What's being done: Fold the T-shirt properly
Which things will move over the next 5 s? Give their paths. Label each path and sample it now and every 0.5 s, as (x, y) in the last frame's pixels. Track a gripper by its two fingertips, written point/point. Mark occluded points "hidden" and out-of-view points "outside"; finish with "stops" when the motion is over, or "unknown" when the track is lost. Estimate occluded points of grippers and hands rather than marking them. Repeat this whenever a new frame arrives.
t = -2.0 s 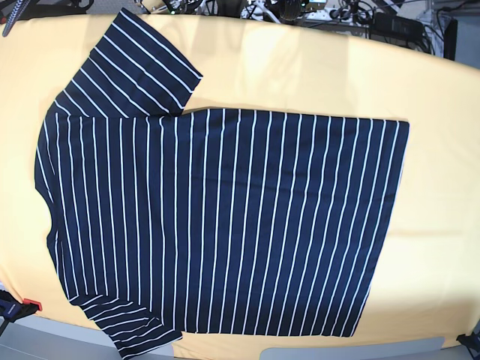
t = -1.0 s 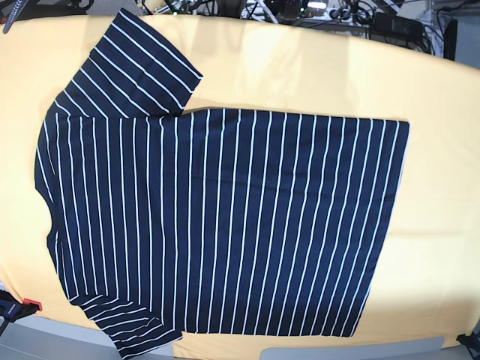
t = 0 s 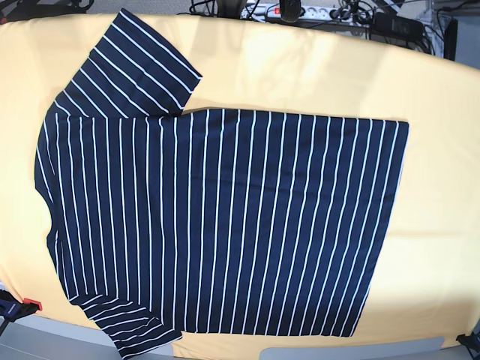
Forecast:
navy white-striped T-shirt: (205, 209) (205, 209) (205, 209) (205, 209) (205, 209) (204, 209) (204, 209) (204, 209) (202, 208) (199, 194) (194, 177)
robot's left gripper: outside (359, 25)/(359, 25) (391, 72)/(391, 71) (399, 127)/(387, 102) (400, 147)/(394, 119) (389, 142)/(389, 140) (387, 144)/(387, 142) (387, 144)/(386, 142) (389, 144)/(389, 142) (390, 126)/(390, 124) (399, 103)/(400, 101)
robot's right gripper: outside outside (71, 46)/(70, 47) (64, 91)/(63, 91) (67, 89)/(66, 90) (82, 76)/(79, 79) (79, 93)/(54, 112) (75, 100)/(52, 117) (63, 107)/(61, 108) (46, 85)/(45, 87) (24, 53)/(23, 54)

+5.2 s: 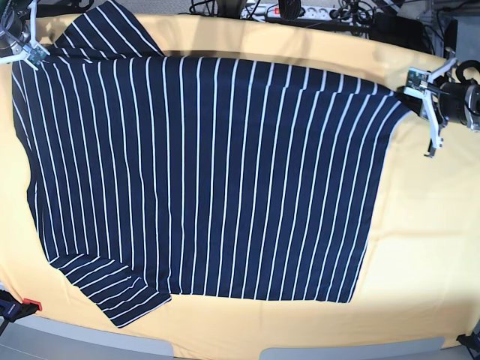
navy white-striped T-shirt: (192, 171) (193, 171) (191, 184) (190, 197) (189, 201) (189, 201) (189, 201) (189, 202) (192, 205) stops
robot's left gripper: (395, 99)/(396, 97) (394, 99)/(394, 97) (382, 163)/(382, 161) (378, 188)/(378, 186) (362, 187)/(362, 185) (370, 183)/(366, 157) (372, 183)/(369, 157) (371, 183)/(367, 157) (379, 184)/(375, 157) stops
robot's right gripper: (24, 51)/(23, 52) (27, 72)/(26, 73) (30, 124)/(29, 125) (39, 148)/(38, 148) (37, 160)/(36, 160) (61, 139)/(39, 157) (109, 72)/(90, 96) (103, 72)/(91, 86) (88, 107)/(86, 110) (87, 170)/(85, 172) (105, 204)/(104, 206)

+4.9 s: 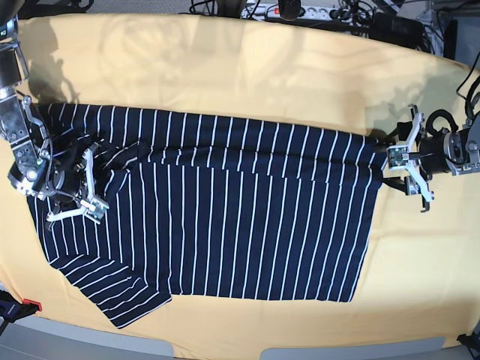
robot's left gripper: (378, 184)/(375, 157) (378, 184)/(375, 157) (378, 184)/(375, 157) (381, 184)/(378, 157) (374, 159)/(374, 132) (384, 145)/(386, 120) (378, 157)/(379, 133) (362, 168)/(365, 145) (378, 162)/(378, 160) stops
robot's right gripper: (104, 197)/(102, 199) (115, 211)/(114, 213) (111, 222)/(107, 226) (80, 225)/(54, 241) (83, 179)/(68, 204) (46, 166)/(30, 191) (63, 142)/(47, 165) (63, 141)/(47, 164) (58, 125)/(43, 148) (43, 98)/(27, 122) (49, 102)/(31, 124)

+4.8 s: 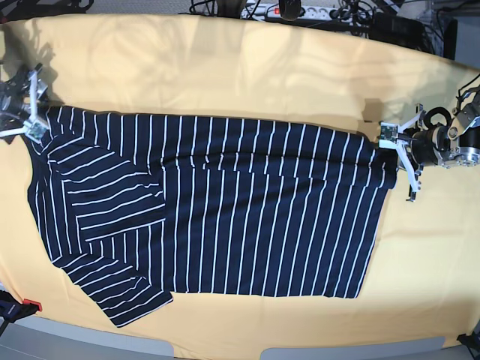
navy white-striped T-shirt: (199, 205) (199, 205) (201, 200) (203, 181) (203, 157) (203, 149) (204, 145) stops
robot's left gripper: (378, 163)/(379, 160) (378, 162)/(378, 160) (379, 162)/(380, 160) (396, 133)/(397, 131) (396, 100)/(397, 97) (399, 87)/(400, 85) (405, 110)/(413, 89) (416, 157)/(418, 136) (414, 152)/(416, 131) (409, 153)/(411, 131) (415, 206)/(404, 182)
robot's right gripper: (48, 102)/(31, 125) (41, 106)/(23, 126) (28, 112)/(26, 114) (25, 94)/(24, 97) (19, 57)/(17, 59) (14, 50)/(12, 53) (24, 47)/(20, 56) (37, 16)/(33, 26) outside/(67, 4) (18, 100)/(12, 115) outside

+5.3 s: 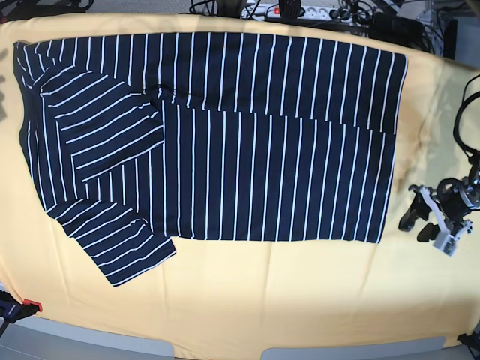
navy white-striped T-shirt: (204, 142) (204, 142) (204, 142) (204, 142) (204, 142) (204, 142) (204, 142) (207, 148) (206, 153) stops
robot's left gripper: (421, 240)/(404, 229) (388, 233)/(372, 230) (350, 234)/(338, 230) (350, 233)/(349, 233) (350, 232)/(349, 232) (350, 232)/(349, 232) (349, 233)/(349, 232) (356, 250)/(355, 250) (355, 261)/(354, 261) (353, 256)/(352, 256) (343, 238)/(343, 238)
robot's right gripper: outside outside outside outside (31, 217)/(7, 220) (60, 218)/(42, 211) (65, 219)/(62, 219) (59, 228)/(57, 228) (63, 246)/(61, 246) (63, 243)/(61, 243) (51, 237)/(49, 237)

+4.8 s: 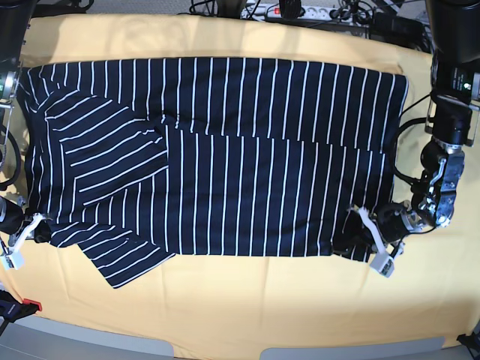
navy white-striped T-shirt: (205, 161) (204, 146) (201, 135) (200, 127) (199, 122) (199, 121) (199, 122) (201, 121) (204, 119) (208, 117) (210, 115)
robot's left gripper: (340, 253)/(339, 252) (358, 226)/(357, 226) (369, 211)/(368, 210) (373, 157)/(373, 157) (375, 130)/(372, 124) (387, 154)/(377, 137) (406, 165)/(393, 151) (403, 165)/(389, 151) (396, 167)/(382, 153) stops
robot's right gripper: (51, 243)/(49, 243) (40, 220)/(38, 220) (39, 199)/(37, 200) (40, 187)/(39, 187) (46, 182)/(33, 187) (65, 219)/(47, 227) (115, 210)/(94, 214) (127, 209)/(125, 210) (138, 154)/(138, 156) (123, 89)/(123, 91) (105, 80)/(104, 82)

